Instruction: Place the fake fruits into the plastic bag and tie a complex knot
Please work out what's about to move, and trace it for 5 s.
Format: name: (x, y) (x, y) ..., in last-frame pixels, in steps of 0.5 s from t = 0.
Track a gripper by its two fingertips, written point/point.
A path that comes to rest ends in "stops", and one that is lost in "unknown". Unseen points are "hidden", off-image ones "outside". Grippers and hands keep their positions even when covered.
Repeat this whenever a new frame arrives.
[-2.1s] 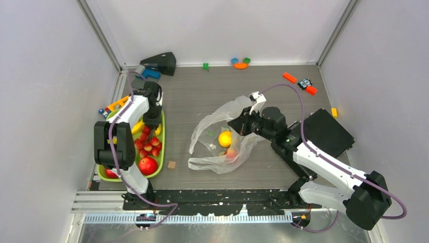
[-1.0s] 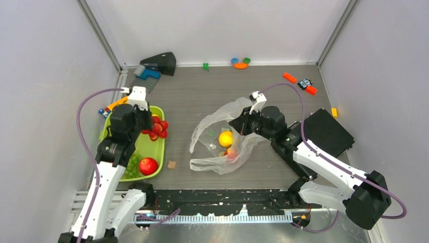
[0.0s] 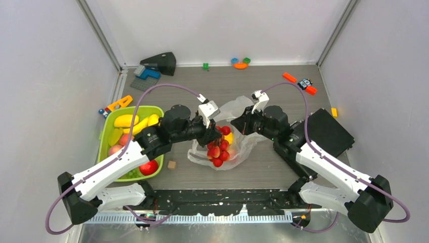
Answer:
translucent plastic bag: (225, 135) (226, 134) (229, 138) (231, 140) (230, 141) (228, 140) (227, 140) (226, 139) (220, 131) (210, 128) (210, 125)
bunch of red fruits: (219, 146) (214, 136) (221, 130) (225, 134) (227, 137) (230, 138) (231, 139) (230, 138) (223, 128) (212, 126) (211, 122)
round yellow-orange fruit: (227, 138) (227, 139) (229, 141) (241, 142) (247, 143) (249, 143) (249, 143) (249, 142) (242, 135) (234, 128) (231, 125)
red-orange peach: (231, 154) (231, 156) (227, 155) (227, 156) (227, 157) (228, 158) (228, 158) (227, 157) (222, 151) (219, 145) (217, 140)
robot's left gripper: (220, 132)/(222, 134) (215, 123)/(217, 124) (220, 113)/(222, 115) (228, 119)/(230, 121) (225, 118)/(233, 124) (208, 116)/(222, 127) (178, 124)/(195, 130) (190, 131)/(190, 131) (184, 130)/(184, 130) (175, 126)/(176, 126) (172, 129)/(172, 129)
robot's right gripper: (232, 122)/(232, 122) (232, 123)/(232, 122) (230, 124)/(231, 124) (230, 124)/(230, 124) (230, 126)/(231, 125) (230, 124)/(230, 124) (229, 124)/(230, 124) (227, 124)/(228, 124) (209, 104)/(210, 103) (206, 116)/(219, 106) (204, 165)/(210, 145)

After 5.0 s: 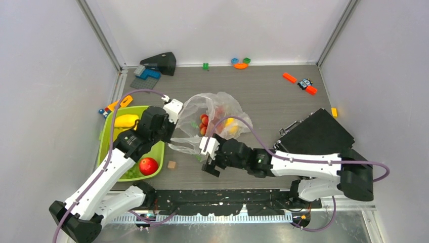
translucent plastic bag: (210, 125) (211, 124) (215, 122) (211, 102) (212, 125) (214, 129) (216, 130) (220, 130) stops
bunch of red fruits: (211, 122) (211, 122) (211, 121) (210, 121) (205, 150) (206, 153) (208, 154) stops
round yellow-orange fruit: (231, 125) (230, 123) (230, 123) (231, 120) (227, 143) (226, 142) (225, 142) stops
red-orange peach: (217, 140) (217, 138) (217, 137) (224, 123) (222, 147) (222, 151) (222, 153) (222, 152) stops
robot's left gripper: (172, 129)/(172, 129) (171, 129)/(171, 129) (169, 129)/(170, 129) (166, 96)/(167, 96) (174, 105)/(175, 105) (167, 100)/(186, 109) (163, 104)/(182, 117) (128, 105)/(151, 102) (138, 127)/(152, 120) (145, 124)/(158, 117) (147, 126)/(159, 120)
robot's right gripper: (204, 166)/(211, 146) (201, 156)/(208, 138) (208, 138)/(209, 137) (231, 85)/(232, 85) (237, 102)/(237, 102) (240, 104)/(240, 104) (239, 106)/(239, 106) stops

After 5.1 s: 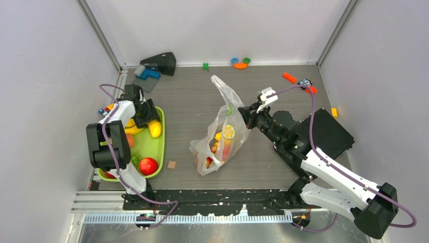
yellow mango: (154, 126) (146, 118) (163, 103) (217, 93) (247, 114) (248, 124) (237, 134) (224, 132) (222, 130) (224, 133) (219, 134)
robot's left gripper: (148, 126)/(159, 120) (144, 123)/(155, 118) (150, 99)/(163, 100) (213, 88)/(223, 102) (245, 108)/(251, 122) (244, 117)/(250, 130) (234, 130)/(240, 144) (214, 124)/(222, 136) (211, 123)/(220, 134) (214, 123)/(223, 133) (203, 123)/(214, 131)

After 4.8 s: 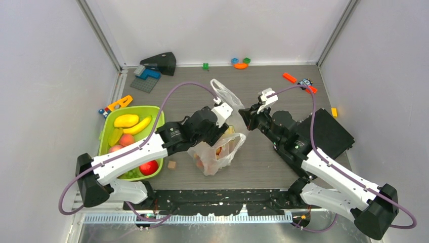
translucent plastic bag: (219, 134) (220, 134) (220, 134) (221, 135) (221, 136) (222, 136) (223, 136) (224, 136) (221, 130) (233, 144) (231, 150)
bunch of red fruits: (208, 160) (208, 160) (208, 161) (208, 162) (208, 163) (208, 163) (212, 163) (216, 164) hidden (213, 164) (212, 164)
yellow mango: (221, 133) (216, 136) (216, 143) (224, 143) (228, 140) (229, 138) (228, 137) (226, 135) hidden (244, 166) (236, 171)
robot's left gripper: (207, 123)/(218, 133) (209, 124)/(219, 133) (216, 125)/(228, 135) (216, 121)/(230, 134) (224, 121)/(234, 139) (235, 130)/(245, 152) (244, 135)/(255, 158) (246, 136)/(261, 158) (240, 134)/(241, 135) (214, 110)/(215, 110) (215, 119)/(216, 120)
robot's right gripper: (240, 110)/(241, 110) (241, 110)/(241, 110) (241, 110)/(241, 109) (241, 110)/(241, 109) (240, 110)/(240, 110) (239, 110)/(240, 110) (239, 110)/(240, 110) (239, 110)/(240, 110) (242, 108)/(242, 108) (253, 107)/(273, 99) (224, 127)/(234, 108)

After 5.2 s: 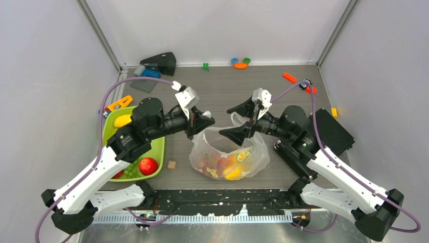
translucent plastic bag: (229, 152) (231, 155) (231, 155) (231, 156) (233, 155) (235, 154) (232, 151) (218, 144) (211, 141) stops
bunch of red fruits: (212, 164) (215, 162) (216, 162) (216, 162) (218, 164) (219, 166) (215, 164) (202, 156) (196, 152) stops
round yellow-orange fruit: (233, 162) (234, 160) (234, 160) (235, 160) (236, 160) (239, 163) (238, 162) (230, 159) (226, 158) stops
red-orange peach: (225, 165) (225, 167) (225, 168) (225, 168) (228, 167) (230, 166) (229, 163) (217, 155) (211, 152) stops
yellow mango: (233, 173) (233, 174) (233, 174) (233, 175) (236, 174) (239, 173) (236, 172) (223, 168) (217, 166) stops
robot's left gripper: (214, 119)/(215, 120) (216, 132)/(217, 133) (218, 139)/(218, 140) (219, 140)/(219, 141) (219, 136)/(221, 149) (224, 141)/(225, 148) (219, 132)/(219, 133) (201, 116)/(201, 116) (197, 115)/(197, 115) stops
robot's right gripper: (220, 131)/(227, 111) (220, 127)/(220, 107) (212, 139)/(210, 126) (210, 133)/(210, 132) (214, 129)/(214, 129) (215, 119)/(215, 119) (217, 112)/(219, 107) (238, 103)/(256, 89) (236, 133)/(251, 118) (231, 146)/(244, 127) (231, 150)/(244, 130)

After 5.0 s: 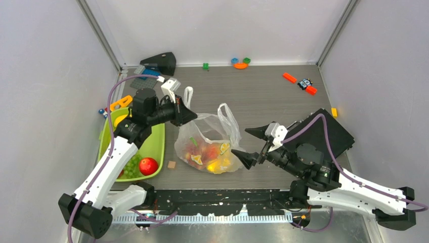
translucent plastic bag: (210, 142) (210, 141) (211, 139) (212, 136) (212, 136) (212, 135) (217, 137) (219, 144) (217, 149) (217, 152) (219, 153)
bunch of red fruits: (195, 152) (195, 152) (196, 151) (197, 150) (198, 150) (198, 149) (202, 155) (205, 160) (203, 162) (204, 164) (205, 167)
round yellow-orange fruit: (225, 159) (225, 158) (225, 154) (226, 149) (226, 148) (227, 146) (232, 149) (233, 155) (231, 160) stops
red-orange peach: (212, 152) (211, 152) (212, 150) (213, 148) (213, 147) (213, 146) (216, 150) (216, 154) (214, 158) (214, 161) (215, 163)
yellow mango: (217, 166) (217, 166) (219, 163) (221, 160) (222, 159) (223, 157) (227, 160) (229, 166) (226, 169) stops
robot's left gripper: (196, 115)/(197, 115) (196, 115)/(196, 115) (196, 114)/(196, 115) (196, 115)/(196, 115) (196, 115)/(196, 115) (194, 114)/(195, 115) (191, 108)/(191, 108) (206, 133)/(207, 133) (207, 139)/(208, 141) (206, 136)/(208, 148) (203, 134)/(206, 152)
robot's right gripper: (231, 150)/(244, 130) (226, 149)/(242, 132) (234, 132)/(247, 125) (230, 125)/(244, 116) (229, 120)/(246, 111) (235, 118)/(237, 118) (244, 108)/(245, 108) (225, 133)/(225, 133) (219, 143)/(219, 143) stops

